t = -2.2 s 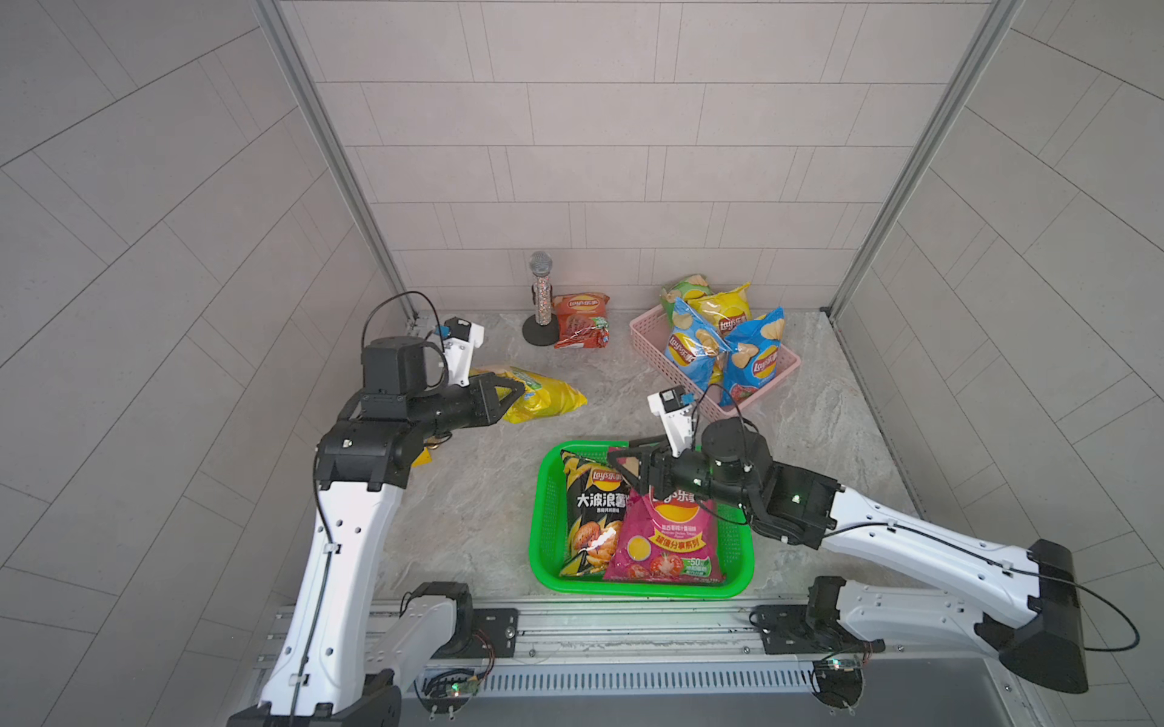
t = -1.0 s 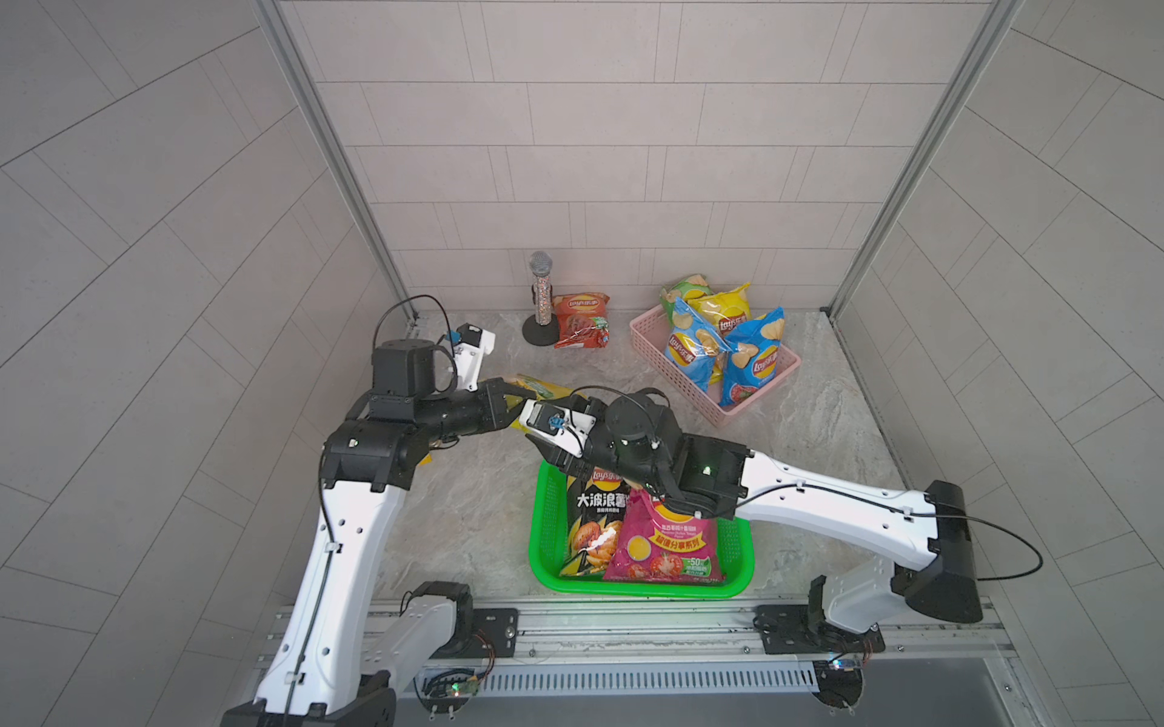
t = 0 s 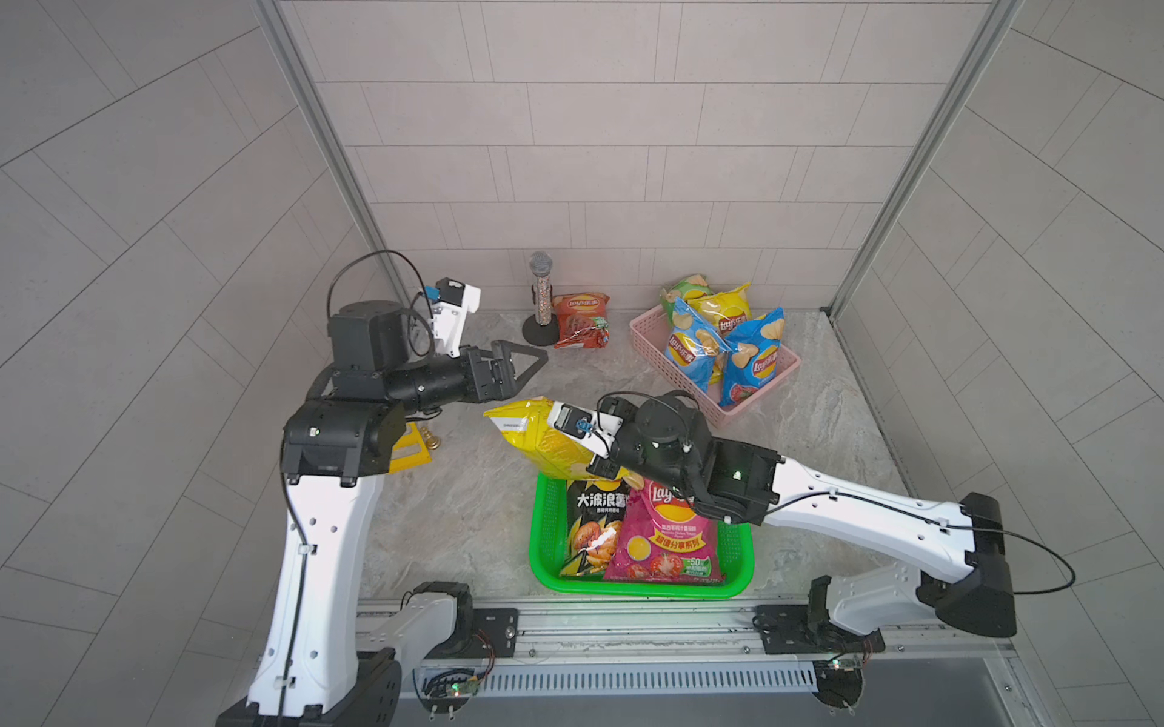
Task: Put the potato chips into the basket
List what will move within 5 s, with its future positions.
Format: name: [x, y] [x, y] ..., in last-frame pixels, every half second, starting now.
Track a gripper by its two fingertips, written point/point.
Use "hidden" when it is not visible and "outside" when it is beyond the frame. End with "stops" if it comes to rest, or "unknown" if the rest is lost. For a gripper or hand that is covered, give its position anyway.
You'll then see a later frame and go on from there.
yellow potato chip bag: [562, 442] [580, 436] [567, 433] [567, 449] [576, 480] [584, 512] stops
left gripper: [549, 358]/[544, 351] [526, 360]/[520, 353] [515, 363]/[509, 356] [520, 380]/[515, 373] [524, 404]/[520, 396] [528, 428]/[525, 419] [531, 433]/[527, 423] [531, 431]/[527, 422] [534, 415]/[532, 406] [558, 406]/[567, 390] [585, 406]/[600, 394]
right gripper: [584, 460]/[591, 451] [606, 454]/[613, 445] [593, 449]/[600, 440] [609, 473]/[617, 463] [607, 498]/[616, 490] [604, 524]/[615, 516] [573, 552]/[587, 541] [569, 555]/[582, 541] [586, 523]/[599, 511] [635, 449]/[645, 442] [654, 449]/[663, 442]

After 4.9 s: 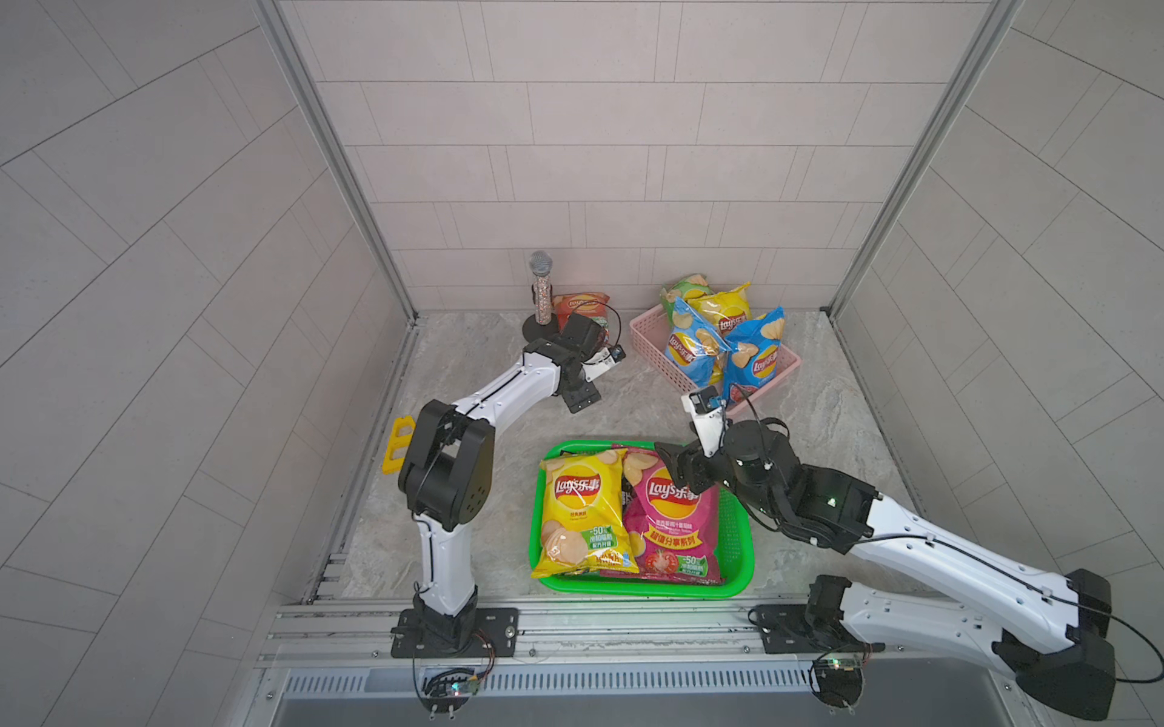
red potato chip bag: [580, 320] [580, 320] [581, 320] [582, 318] [582, 318] [584, 317] [585, 314] [590, 318] [602, 329] [607, 332] [648, 402]
left gripper: [586, 409]/[600, 396] [584, 392]/[600, 384] [586, 383]/[602, 376] [585, 383]/[603, 375] [583, 378]/[600, 371] [580, 369]/[597, 364] [578, 360]/[595, 356] [583, 354]/[592, 352] [596, 353]/[604, 351] [603, 351]/[610, 349] [642, 421]/[649, 417]
right gripper: [653, 449]/[662, 442] [657, 450]/[667, 443] [659, 451]/[668, 443] [660, 451]/[670, 444] [661, 453]/[671, 446] [662, 454]/[671, 447] [662, 454]/[671, 447] [662, 454]/[671, 447] [670, 450]/[679, 442] [696, 443]/[705, 436] [751, 440]/[785, 431]

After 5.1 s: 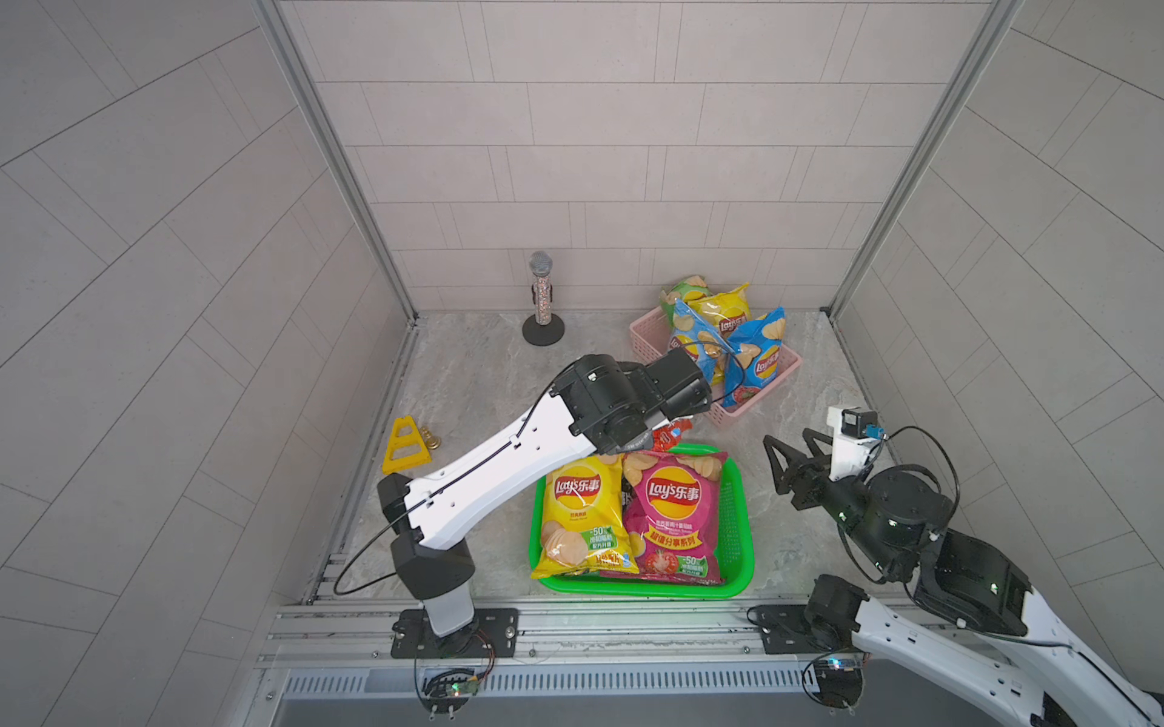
red potato chip bag: [658, 420] [677, 465] [673, 475] [669, 481] [666, 487] [666, 496] [667, 501] stops
left gripper: [651, 438]/[658, 434] [664, 487]/[673, 483] [636, 504]/[666, 496] [604, 480]/[628, 466] [570, 461]/[588, 441] [544, 458]/[555, 438] [546, 456]/[557, 436] [546, 456]/[557, 436] [543, 457]/[555, 436] [537, 455]/[549, 431] [519, 446]/[526, 414]
right gripper: [764, 440]/[804, 431] [764, 447]/[804, 436] [736, 448]/[771, 439] [688, 455]/[709, 446] [648, 462]/[659, 453] [642, 483]/[653, 474] [641, 486]/[652, 479] [648, 489]/[658, 482] [653, 488]/[663, 481] [682, 467]/[689, 454] [762, 449]/[765, 420]

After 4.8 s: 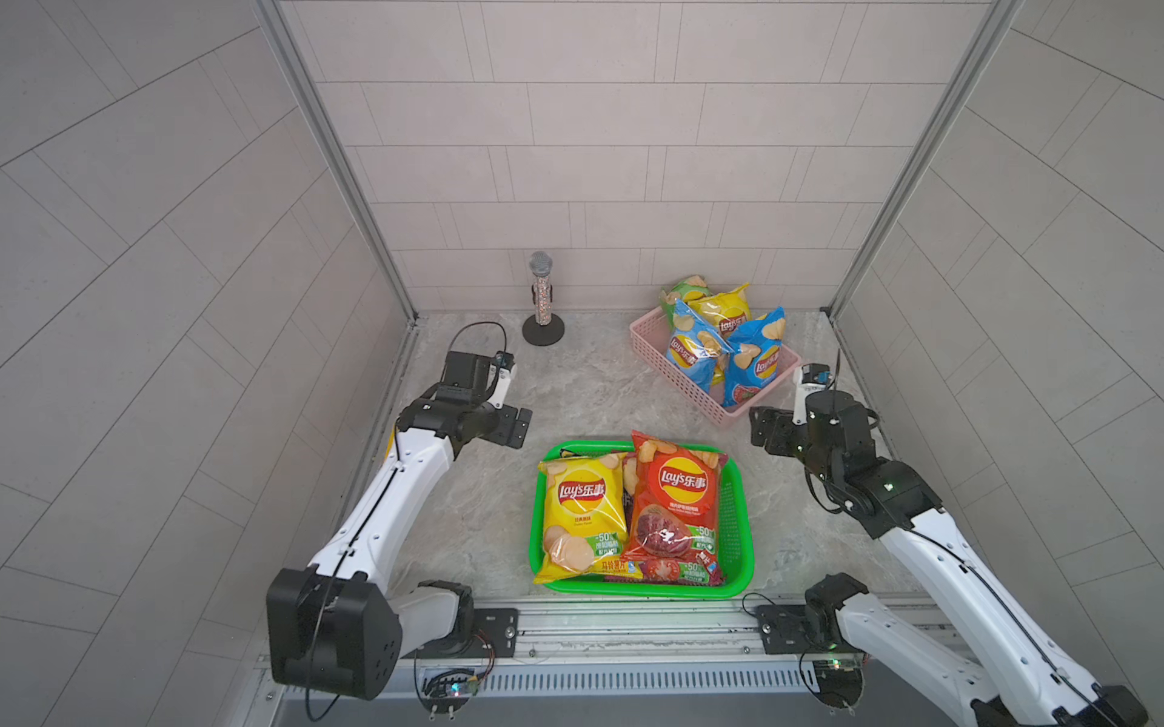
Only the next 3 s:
right gripper: [751, 440]/[749, 411] [778, 463]/[788, 434] [770, 459]/[777, 430] [763, 454]/[768, 425] [756, 445]/[760, 416] stops

